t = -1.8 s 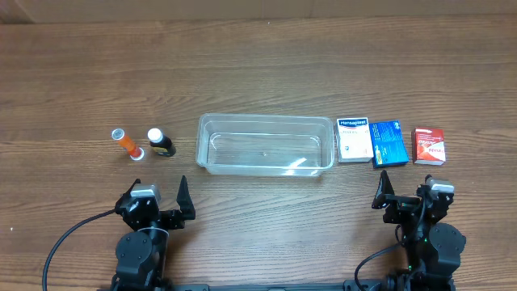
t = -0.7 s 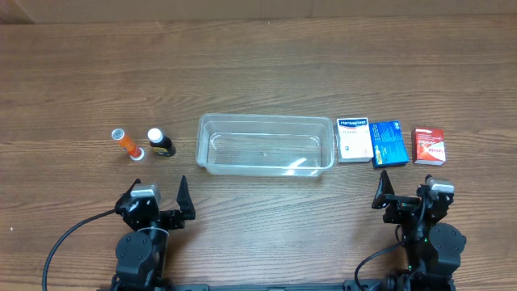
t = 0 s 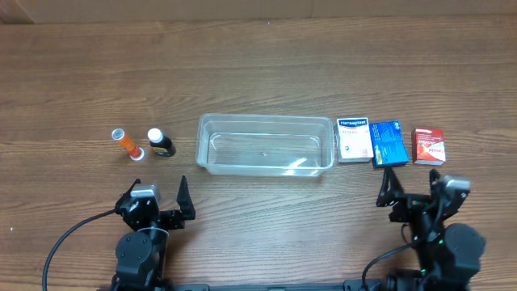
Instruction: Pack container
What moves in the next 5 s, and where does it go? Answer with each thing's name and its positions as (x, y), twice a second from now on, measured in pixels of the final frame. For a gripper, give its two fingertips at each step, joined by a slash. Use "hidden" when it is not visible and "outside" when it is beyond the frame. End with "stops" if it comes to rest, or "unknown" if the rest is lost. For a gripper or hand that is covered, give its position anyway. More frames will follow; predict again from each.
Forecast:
white Hansaplast box: (354, 140) (354, 140) (354, 140) (354, 140) (354, 140) (355, 140) (358, 142) (354, 116) (313, 133) (312, 139) (312, 145)
robot's right gripper: (389, 167)/(435, 171) (375, 107)/(412, 115) (340, 128)/(376, 140) (339, 130)/(374, 141) (340, 135)/(371, 144) (340, 135)/(371, 145) (347, 138)/(371, 144) (337, 112)/(363, 116) (301, 129)/(325, 132) (301, 141)/(324, 141) (308, 153)/(330, 152)

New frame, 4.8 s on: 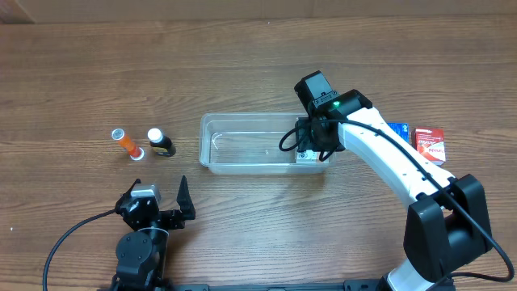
clear plastic container: (267, 144) (271, 146) (274, 149) stops
white Hansaplast box: (312, 143) (313, 149) (315, 154) (315, 157) (314, 155) (316, 161) stops
blue box: (392, 145) (392, 145) (392, 145) (392, 145) (392, 145) (392, 145) (392, 145) (392, 145) (391, 145) (392, 141) (359, 130)
robot's right gripper: (303, 145)/(326, 144) (307, 154)/(331, 152) (307, 159)/(331, 160) (304, 148)/(329, 148) (304, 155)/(328, 155) (302, 161)/(337, 162) (311, 117)/(352, 116) (385, 107)/(429, 118) (372, 147)/(411, 154) (378, 153)/(408, 159) (359, 129)/(392, 135)

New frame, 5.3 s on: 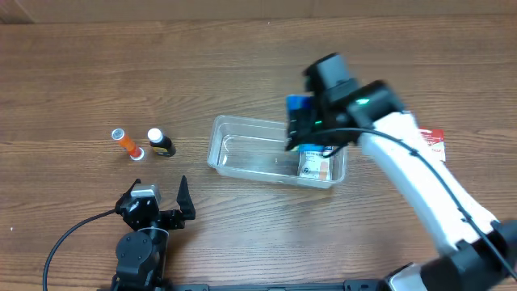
blue box: (305, 123) (292, 142) (287, 155) (284, 158) stops
red and white box: (429, 146) (429, 146) (429, 146) (429, 146) (429, 146) (429, 146) (429, 146) (429, 147) (421, 147) (369, 131) (295, 139)
robot's right gripper: (292, 135)/(322, 136) (278, 152)/(307, 155) (271, 162)/(300, 164) (272, 162)/(308, 164) (305, 123)/(348, 128) (416, 109)/(461, 125) (418, 133)/(461, 144) (412, 145)/(450, 156) (410, 155)/(435, 165) (372, 117)/(401, 125) (266, 139)/(291, 141)

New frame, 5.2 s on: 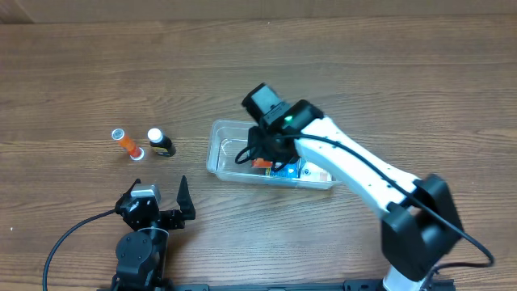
red and white box: (266, 151) (256, 154) (253, 156) (249, 158) stops
robot's left gripper: (141, 181)/(184, 178) (141, 181)/(184, 178) (141, 181)/(184, 178) (141, 181)/(184, 178) (141, 181)/(184, 178) (125, 175)/(172, 169) (97, 119)/(154, 110) (107, 99)/(162, 95) (136, 125)/(171, 119) (152, 138)/(180, 134) (156, 136)/(170, 134)
robot's right gripper: (255, 153)/(278, 155) (245, 156)/(269, 159) (240, 154)/(268, 157) (266, 128)/(304, 136) (434, 84)/(468, 121) (438, 100)/(472, 137) stops

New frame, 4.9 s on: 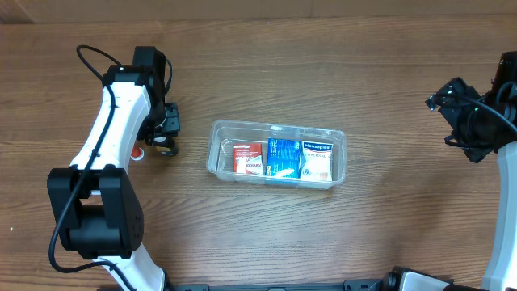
dark bottle with white cap: (164, 143) (162, 133) hidden hidden (221, 134) (223, 138) (218, 142) (221, 145) (216, 145) stops
robot's left gripper: (154, 137)/(171, 135) (153, 123)/(164, 122) (219, 99)/(230, 101) (226, 130)/(236, 133) (219, 124)/(229, 128) (225, 124)/(234, 128) (217, 135)/(226, 139) (221, 133)/(228, 140) (214, 131)/(220, 138) (214, 128)/(222, 136) (211, 130)/(218, 138)

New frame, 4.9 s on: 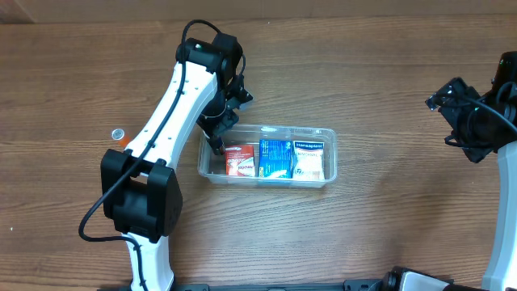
orange tube with white cap: (128, 144) (128, 144) (128, 144) (128, 144) (128, 144) (128, 144) (130, 143) (144, 123) (214, 132) (224, 146) (214, 159)
robot's left gripper: (211, 130)/(219, 137) (213, 129)/(222, 141) (212, 98)/(226, 105) (101, 118)/(124, 114) (106, 140)/(128, 133) (114, 143)/(137, 135) (121, 142)/(134, 138) (122, 126)/(132, 124) (221, 131)/(230, 134) (216, 154)/(225, 157) (209, 159)/(217, 162)

